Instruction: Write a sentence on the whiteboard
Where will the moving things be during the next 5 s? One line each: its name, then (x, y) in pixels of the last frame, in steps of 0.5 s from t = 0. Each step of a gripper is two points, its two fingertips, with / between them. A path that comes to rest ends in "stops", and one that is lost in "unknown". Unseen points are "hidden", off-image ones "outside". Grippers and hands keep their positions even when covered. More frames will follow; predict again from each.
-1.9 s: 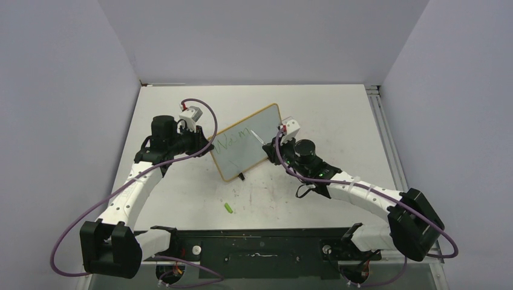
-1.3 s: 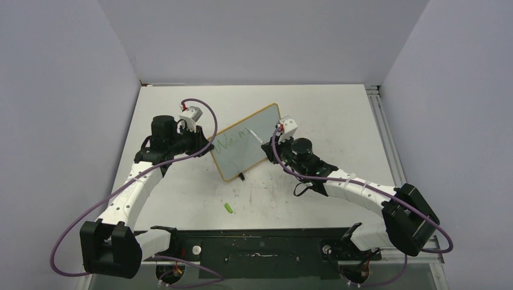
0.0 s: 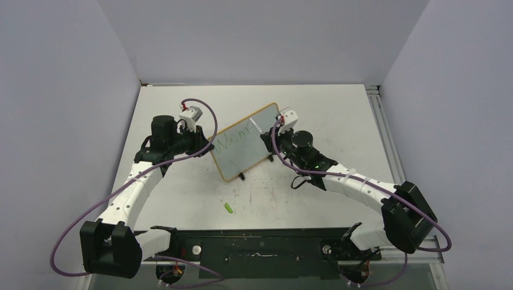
white marker pen: (260, 131) (260, 134) (262, 142) (264, 144) (266, 142) (262, 128) (261, 128) (262, 131) (262, 134) (263, 137) (265, 145)
robot's right gripper: (262, 135)/(265, 133) (262, 138)/(265, 137) (264, 149)/(267, 147) (267, 150)/(270, 149) (268, 149)/(271, 147) (263, 133)/(266, 132) (262, 134)/(265, 133) (263, 137)/(266, 135) (264, 139)/(267, 137) (265, 143)/(268, 141) (267, 151)/(270, 150)

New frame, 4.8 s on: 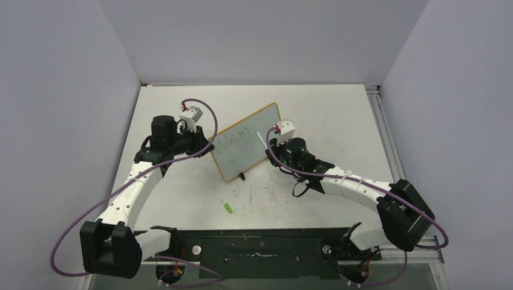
white marker pen: (265, 145) (265, 145) (263, 136) (265, 135) (266, 138) (267, 141) (267, 145) (265, 153) (264, 167) (263, 172) (264, 173)
robot's left gripper: (211, 145)/(213, 146) (211, 145)/(213, 146) (211, 145)/(213, 146) (211, 145)/(213, 146) (211, 145)/(213, 146) (211, 145)/(213, 146) (211, 145)/(213, 146) (197, 141)/(214, 147) (227, 154)/(240, 174) (248, 176)/(253, 193) (251, 187)/(252, 190)
robot's right gripper: (267, 151)/(270, 149) (267, 151)/(270, 149) (265, 143)/(268, 141) (267, 141)/(271, 140) (268, 145)/(271, 144) (269, 148)/(272, 147) (269, 151)/(272, 150) (267, 156)/(270, 154) (267, 175)/(269, 174) (262, 191)/(263, 189) (261, 190)/(262, 188)

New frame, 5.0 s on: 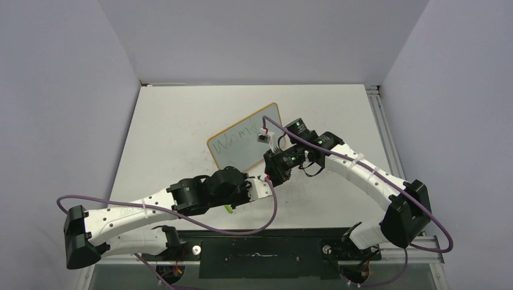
white marker pen: (264, 173) (261, 173) (261, 171) (261, 171) (264, 168) (280, 136) (273, 131) (269, 127) stops
robot's left gripper: (251, 188)/(252, 191) (251, 182)/(252, 185) (252, 185)/(253, 187) (252, 186)/(253, 189) (239, 164)/(251, 186) (198, 130)/(219, 139) (206, 140)/(219, 145) (208, 141)/(216, 144) (209, 142)/(214, 144) stops
robot's right gripper: (261, 189)/(262, 188) (258, 187)/(261, 183) (256, 184)/(258, 181) (258, 186)/(258, 185) (266, 170)/(267, 169) (281, 135)/(283, 134) (273, 131)/(276, 130) (269, 128)/(272, 126) stops

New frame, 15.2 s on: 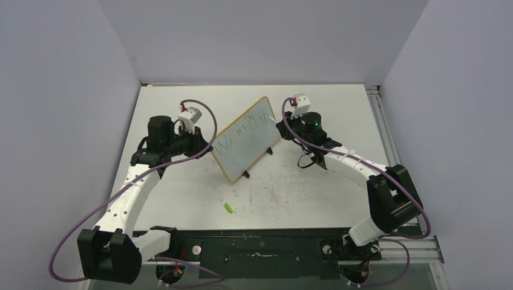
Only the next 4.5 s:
white marker pen: (277, 123) (270, 134) (256, 154) (246, 171) (240, 175) (239, 174) (240, 174) (241, 171) (241, 170) (240, 177)
robot's right gripper: (277, 125)/(280, 124) (277, 128)/(280, 127) (251, 162)/(254, 159) (243, 175)/(245, 173) (237, 175)/(240, 172) (237, 174)/(240, 171) (239, 174)/(242, 172) (240, 172)/(243, 169) (240, 170)/(243, 168) (238, 178)/(240, 176)

